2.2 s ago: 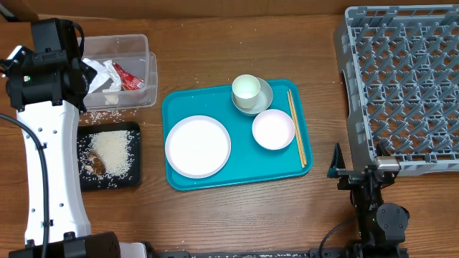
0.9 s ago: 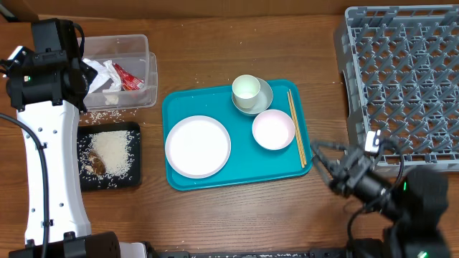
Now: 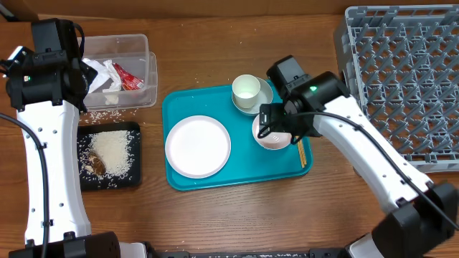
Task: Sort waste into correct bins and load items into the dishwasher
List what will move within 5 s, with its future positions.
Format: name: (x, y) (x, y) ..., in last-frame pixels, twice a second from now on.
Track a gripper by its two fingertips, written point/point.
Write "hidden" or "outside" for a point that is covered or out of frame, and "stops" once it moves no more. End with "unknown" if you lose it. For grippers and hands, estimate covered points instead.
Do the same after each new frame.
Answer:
small pink bowl: (273, 129) (273, 129) hidden (284, 143) (334, 107) (376, 76) hidden hidden hidden hidden hidden
robot's right gripper: (266, 128)/(303, 130) (241, 122)/(271, 121) (250, 134)/(270, 134) (258, 146)/(266, 146) (265, 129)/(265, 129) (416, 51)/(416, 51) outside outside outside outside outside

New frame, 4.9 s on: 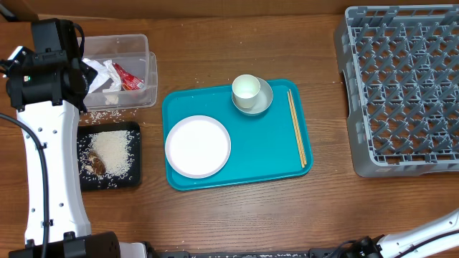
wooden chopstick: (296, 129) (296, 129) (296, 129) (296, 129) (296, 129) (296, 129) (296, 129) (296, 129) (295, 130) (292, 130) (294, 103)
robot's right gripper: outside outside outside (417, 51)/(434, 72) (324, 89)/(350, 97) (292, 121)/(309, 121) (294, 142)/(305, 142) (290, 143)/(301, 142) (289, 143)/(299, 143) (291, 143)/(295, 143) (293, 127)/(293, 127)

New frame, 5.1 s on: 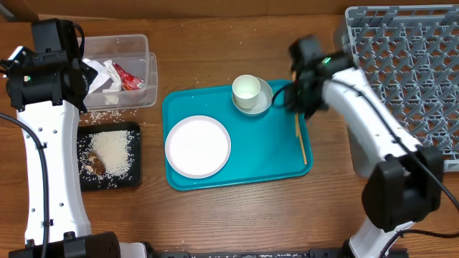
wooden chopstick: (295, 96) (367, 44) (375, 38) (361, 57) hidden hidden hidden hidden hidden hidden hidden
wooden chopstick: (298, 127) (298, 127) (298, 127) (298, 127) (298, 127) (298, 127) (298, 127) (298, 127) (298, 127) (319, 106) (344, 79)
robot's right gripper: (296, 111)/(296, 111) (366, 60)/(366, 60) (374, 54)/(374, 54) (362, 74)/(365, 74) (362, 77)/(374, 76) (303, 88)/(327, 92) (283, 126)/(306, 126) (287, 135)/(307, 134) (284, 137)/(304, 137) (286, 136)/(300, 136) (303, 130)/(303, 130)

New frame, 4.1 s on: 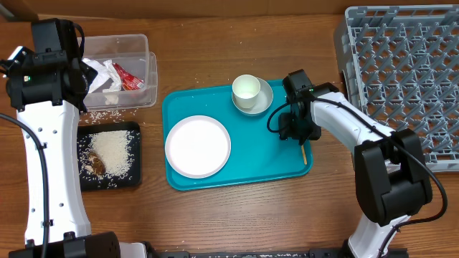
wooden chopstick: (298, 127) (324, 100) (349, 74) (374, 47) (368, 66) (364, 77) stops
robot's right gripper: (284, 136)/(303, 136) (289, 136)/(297, 136) (308, 114)/(308, 114) (371, 63)/(371, 63) (375, 62)/(377, 62) (360, 73)/(380, 73) (298, 70)/(326, 73) (213, 98)/(244, 84) (221, 98)/(241, 92) (233, 92)/(233, 92) (290, 39)/(290, 39)

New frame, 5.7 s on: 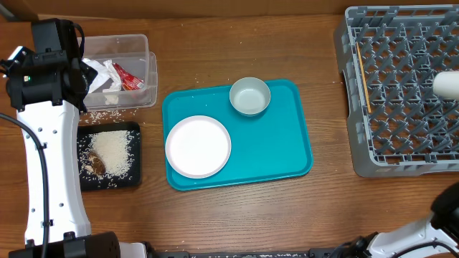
white cup: (450, 85) (453, 94) (455, 102) (456, 112) (450, 123) stops
robot's right gripper: outside outside outside outside outside (441, 68)/(451, 79) (280, 71)/(300, 71) (234, 91)/(254, 89) (227, 104)/(243, 101) (233, 103)/(244, 101) (235, 106)/(244, 104)

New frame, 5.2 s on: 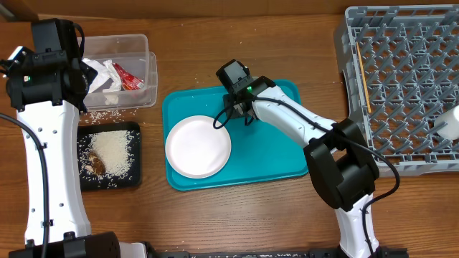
grey bowl: (251, 96) (272, 75) (408, 67) (456, 60) (445, 46) (444, 60) (455, 72) (458, 54) (444, 48) (449, 55) (458, 64)
robot's right gripper: (237, 108)/(244, 107) (242, 85)/(242, 85) (406, 47)/(406, 48) outside (454, 33)/(454, 33) (453, 49)/(453, 49) outside outside (444, 30)/(444, 30) (453, 47)/(453, 47) outside

